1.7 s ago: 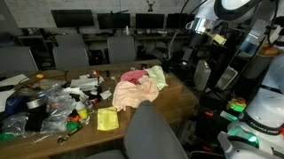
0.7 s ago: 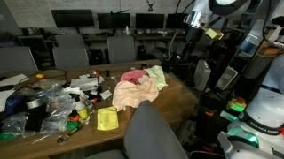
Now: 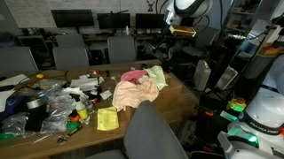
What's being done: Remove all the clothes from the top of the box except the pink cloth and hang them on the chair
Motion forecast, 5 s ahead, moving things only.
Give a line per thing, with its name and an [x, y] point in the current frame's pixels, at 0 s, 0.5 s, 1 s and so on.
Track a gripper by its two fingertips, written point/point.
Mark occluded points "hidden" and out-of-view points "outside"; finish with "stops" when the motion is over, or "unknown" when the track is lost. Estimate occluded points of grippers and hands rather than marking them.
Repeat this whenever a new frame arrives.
gripper: [166, 53]/[154, 53] [159, 54]/[147, 54] [160, 61]/[149, 61] [155, 68]/[144, 69] [155, 76]/[145, 77] [157, 80]/[147, 80] [158, 79]/[148, 80] [159, 78]/[148, 80] [161, 81]/[150, 83] [160, 82]/[151, 83] [156, 83]/[154, 83]

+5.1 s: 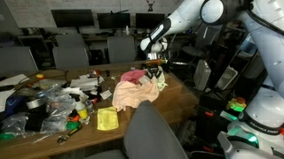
peach cloth: [135, 93] [137, 90] [140, 86] [145, 80] [161, 76] [178, 73] [197, 75] [202, 86] [204, 95] [200, 99] [193, 101]
light green cloth: [157, 78] [156, 75] [158, 70] [162, 62] [169, 54] [177, 46] [185, 49] [188, 64] [190, 80] [184, 86] [177, 90]
white cloth: [146, 80] [148, 74] [151, 67] [155, 59] [165, 50] [177, 43] [188, 49] [195, 66] [196, 80] [190, 88] [181, 93]
gripper: [156, 83]/[154, 83] [156, 74]/[154, 75] [160, 63]/[158, 63] [166, 50]/[164, 50] [178, 37]/[177, 37] [190, 33]/[189, 32] [203, 38]/[203, 37] [208, 50]/[209, 50] [207, 61]/[208, 63] [200, 66]/[201, 68] [188, 71]/[190, 72]

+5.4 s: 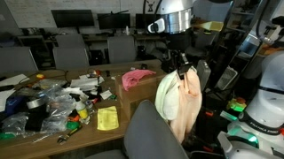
peach cloth: [186, 104] [181, 110] [175, 117] [169, 120] [162, 122] [157, 123] [155, 123] [153, 127] [151, 132] [150, 137] [149, 140]
light green cloth: [171, 93] [165, 99] [160, 106] [155, 110] [150, 112] [147, 114] [144, 114] [137, 118] [120, 129] [110, 137] [108, 141]
white cloth: [173, 99] [165, 110] [157, 121] [149, 126] [140, 127] [132, 127] [126, 128] [119, 133] [108, 145] [99, 152] [93, 155]
gripper: [180, 77]/[181, 78] [171, 87]/[172, 89] [162, 100]/[163, 102] [156, 111]/[156, 113] [146, 111]/[145, 113] [136, 111]/[134, 112] [132, 110]/[131, 112] [127, 114]/[125, 116] [117, 124]/[115, 126] [109, 134]/[107, 138] [102, 142]/[100, 146]

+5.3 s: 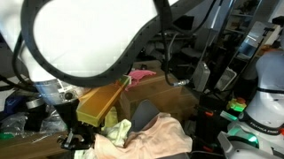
peach cloth: [149, 142] [150, 139] [153, 136] [155, 133] [157, 131] [160, 130] [164, 128] [167, 125] [167, 124] [166, 127] [166, 129]
light green cloth: [106, 144] [110, 137] [115, 130] [120, 123] [127, 117] [133, 116] [139, 116] [143, 113] [143, 113] [143, 115] [143, 117]
white cloth: [90, 157] [96, 150] [104, 142] [112, 132] [120, 123] [127, 120] [139, 118] [146, 115] [147, 114] [145, 119] [144, 123]
gripper: [100, 143]/[98, 147] [105, 125]/[103, 128] [114, 116]/[112, 118] [123, 111]/[121, 113] [131, 104]/[130, 106] [140, 102]/[138, 104] [153, 97]/[153, 99] [163, 93]/[163, 95] [163, 93]/[164, 95] [162, 99]/[162, 101] [161, 103]/[161, 105]

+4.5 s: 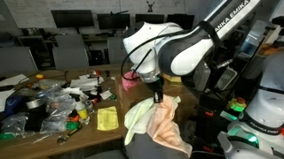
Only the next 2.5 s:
gripper: [162, 99]/[162, 102] [161, 103]/[161, 105] [160, 98]/[158, 108] [159, 91]/[155, 103] [165, 71]/[157, 78] [182, 65]/[171, 67]

